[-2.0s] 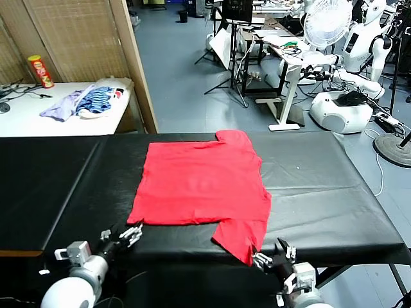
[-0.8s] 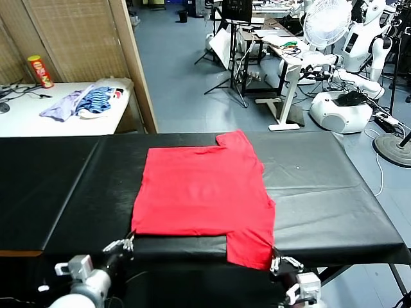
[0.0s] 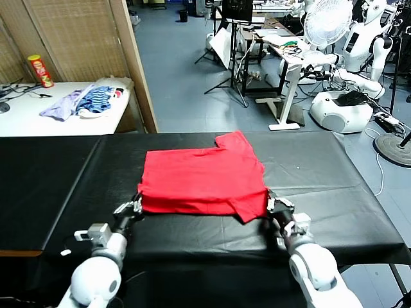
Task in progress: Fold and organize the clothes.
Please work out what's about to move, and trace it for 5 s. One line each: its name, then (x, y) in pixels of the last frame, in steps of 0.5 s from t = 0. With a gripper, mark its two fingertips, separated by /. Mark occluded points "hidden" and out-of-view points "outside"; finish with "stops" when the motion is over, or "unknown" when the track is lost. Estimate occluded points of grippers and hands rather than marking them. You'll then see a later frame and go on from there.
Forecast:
red T-shirt with bear print: (207, 180) (207, 180) (207, 180) (207, 180) (205, 189) (203, 196) (202, 199) (202, 199) (201, 199) (200, 198) (197, 198)
robot's left gripper: (144, 192)/(146, 191) (136, 194)/(149, 194) (131, 209)/(154, 207) (142, 212)/(145, 212) (133, 225)/(135, 225) (112, 236)/(132, 236) (120, 189)/(145, 189) (135, 166)/(155, 164) (138, 167)/(153, 165) (146, 164)/(147, 164) (137, 161)/(139, 161)
robot's right gripper: (257, 180)/(255, 181) (272, 190)/(250, 196) (268, 205)/(254, 208) (266, 210)/(264, 210) (269, 226)/(266, 226) (285, 218)/(260, 222) (276, 163)/(253, 166) (260, 149)/(240, 150) (250, 156)/(239, 156) (244, 152)/(242, 152) (250, 152)/(248, 152)

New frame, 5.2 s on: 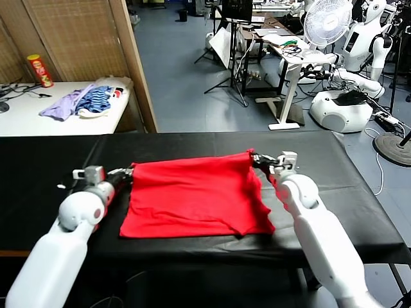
red T-shirt with bear print: (196, 198) (197, 207) (197, 210) (198, 213) (195, 212) (191, 210) (190, 209) (191, 209) (186, 209) (159, 207) (175, 205)
robot's left gripper: (132, 169)/(134, 169) (128, 189)/(130, 189) (127, 211)/(131, 212) (117, 199)/(140, 199) (131, 199)/(144, 196) (129, 193)/(131, 192) (115, 192)/(136, 189) (122, 211)/(140, 207) (121, 207)/(124, 207) (99, 197)/(102, 198) (182, 194)/(184, 194)
robot's right gripper: (255, 164)/(254, 164) (261, 189)/(259, 190) (261, 203)/(254, 204) (272, 180)/(249, 184) (257, 181)/(241, 183) (251, 182)/(249, 183) (268, 182)/(246, 183) (269, 180)/(246, 182) (273, 176)/(249, 177) (271, 177)/(247, 178) (274, 179)/(250, 180)

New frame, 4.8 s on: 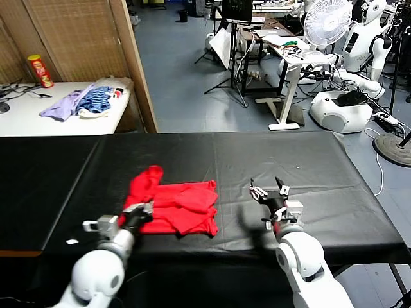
red T-shirt with bear print: (170, 205) (183, 205) (183, 207) (183, 207) (183, 207) (183, 207) (159, 203) (119, 197) (90, 192) (120, 197) (151, 206)
robot's left gripper: (154, 198)/(156, 198) (197, 194)/(199, 194) (194, 191)/(212, 190) (151, 196)/(173, 193) (144, 203)/(163, 196) (149, 210)/(161, 200) (150, 206)/(151, 205) (117, 198)/(119, 198) (54, 172)/(57, 173) (145, 191)/(147, 191) (169, 181)/(192, 185)
robot's right gripper: (274, 179)/(250, 179) (270, 179)/(246, 180) (249, 177)/(226, 181) (218, 184)/(197, 194) (221, 173)/(198, 181) (234, 164)/(210, 169) (254, 172)/(229, 175) (264, 182)/(239, 185) (263, 184)/(237, 187) (259, 188)/(234, 191) (218, 202)/(196, 206)

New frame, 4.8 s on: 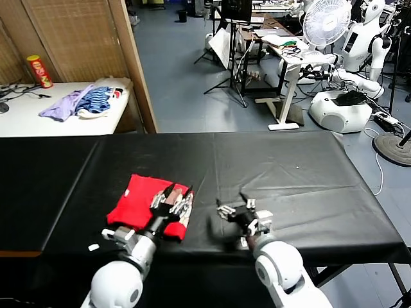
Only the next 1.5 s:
red T-shirt with bear print: (151, 206) (152, 206) (161, 201) (171, 196)
robot's left gripper: (175, 188)/(188, 191) (160, 183)/(184, 186) (142, 187)/(167, 188) (132, 193)/(158, 194)
robot's right gripper: (238, 194)/(215, 199) (200, 201)/(179, 204) (187, 192)/(185, 193) (216, 166)/(203, 177)

